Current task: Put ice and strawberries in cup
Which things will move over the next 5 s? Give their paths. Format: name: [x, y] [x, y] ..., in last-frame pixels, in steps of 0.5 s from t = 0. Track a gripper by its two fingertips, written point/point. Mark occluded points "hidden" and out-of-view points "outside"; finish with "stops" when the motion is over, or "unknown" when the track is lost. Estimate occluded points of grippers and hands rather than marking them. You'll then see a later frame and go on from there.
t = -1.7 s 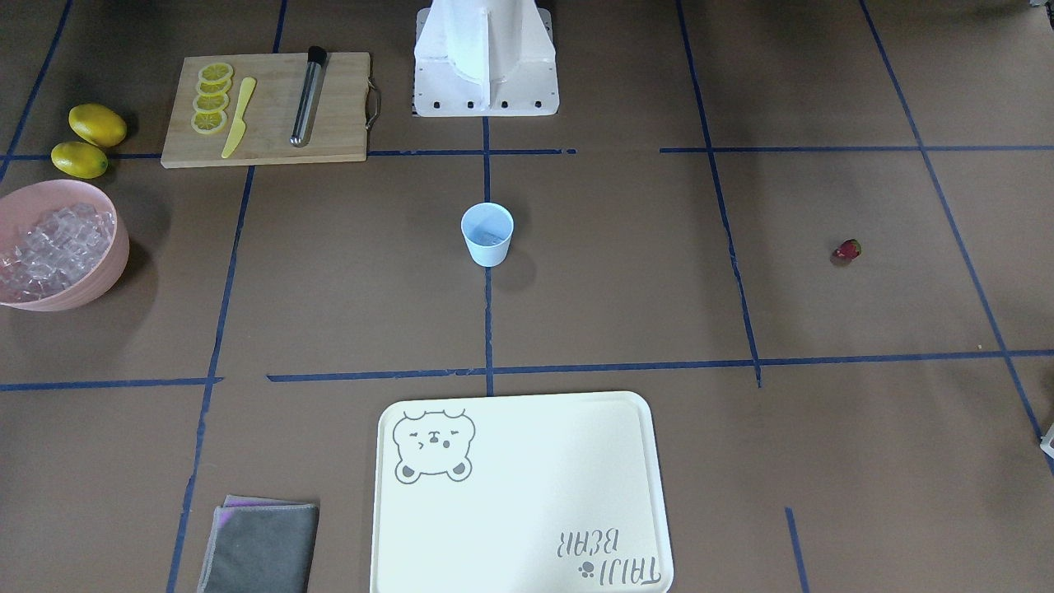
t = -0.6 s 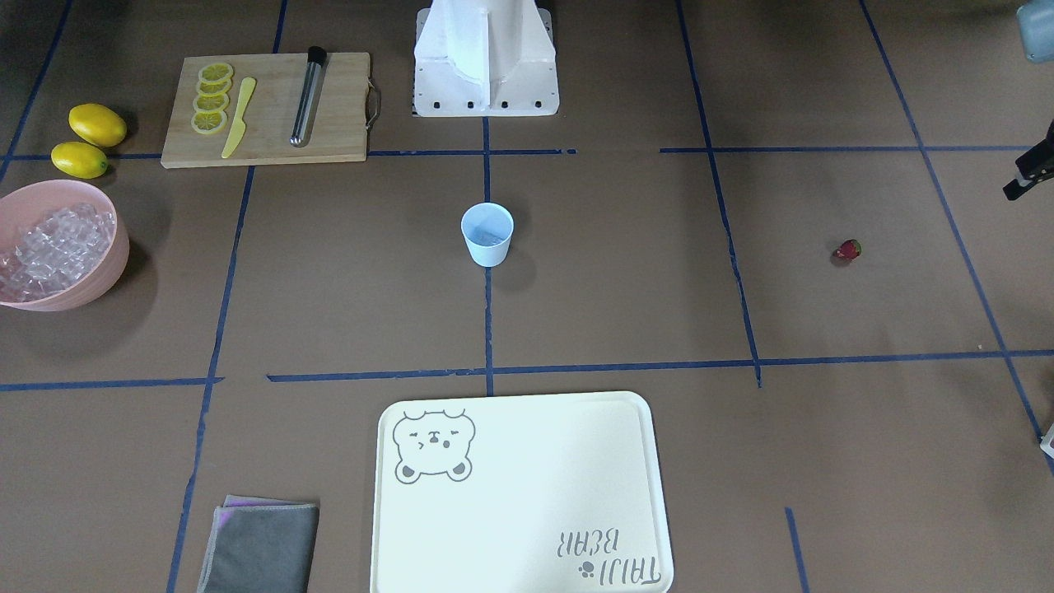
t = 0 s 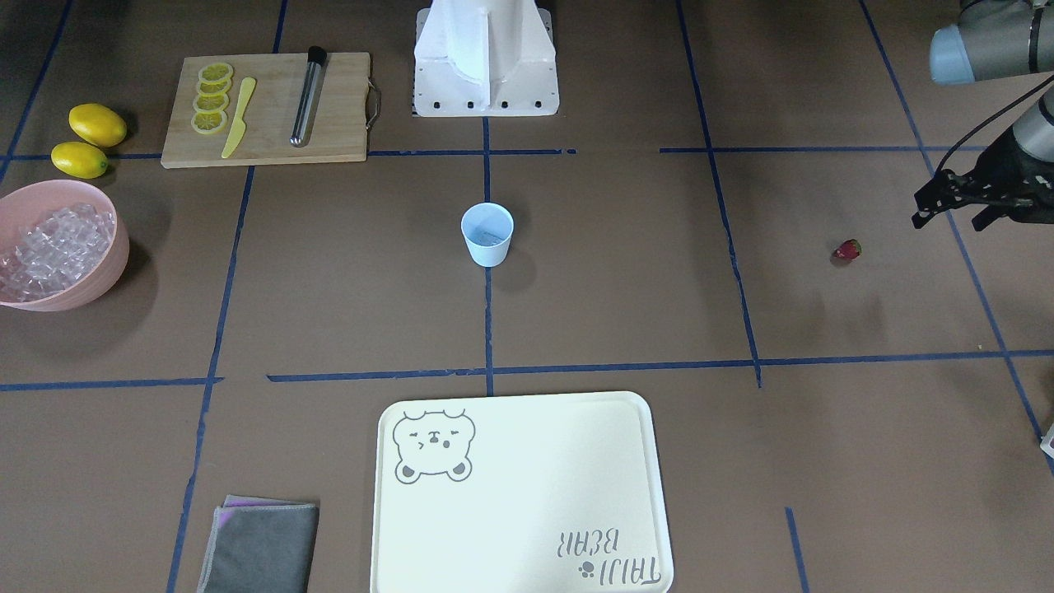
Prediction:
red strawberry: [846, 250] [846, 250] [846, 250] [846, 250] [846, 250] [846, 250] [840, 242] [825, 220] [809, 199] [714, 197] [608, 198]
black robot gripper: [917, 226]/[978, 229] [885, 237]/[945, 241] [853, 249]/[912, 252] [840, 251]/[895, 255] [833, 250]/[884, 254] [831, 249]/[875, 253] [825, 240]/[862, 244] [812, 220]/[842, 222] [799, 199]/[823, 200] [704, 198]/[727, 198] [597, 200]/[621, 199]

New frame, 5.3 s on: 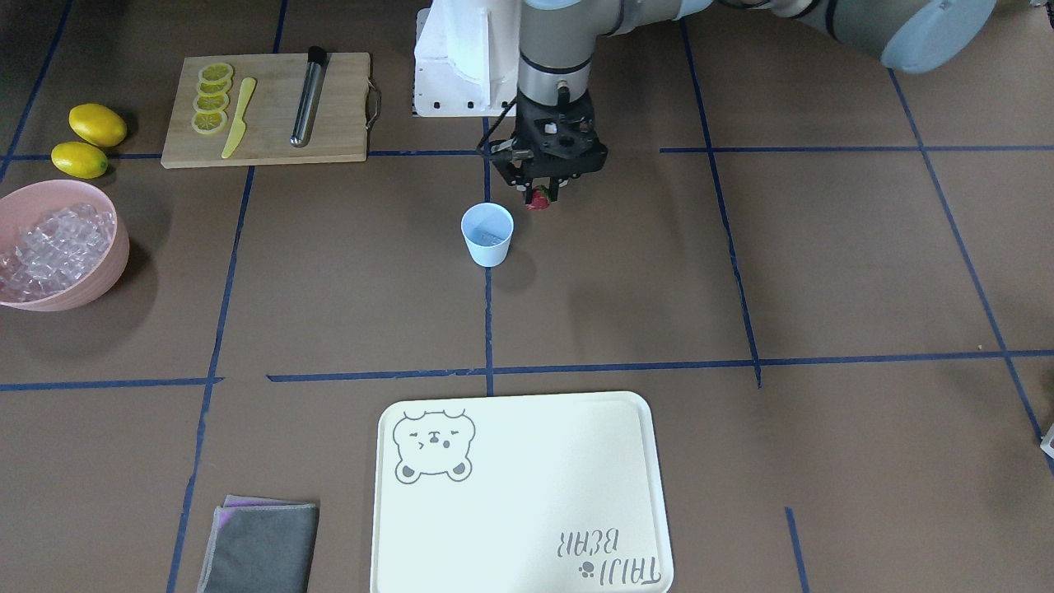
red strawberry: [538, 199] [506, 228] [487, 240] stops
black robot gripper: [527, 201]/[552, 199] [488, 207]/[531, 204] [485, 206]/[542, 203] [536, 200]/[603, 200] [705, 195]/[777, 202] [874, 190]/[951, 204] [988, 180]/[1052, 193] outside outside outside outside

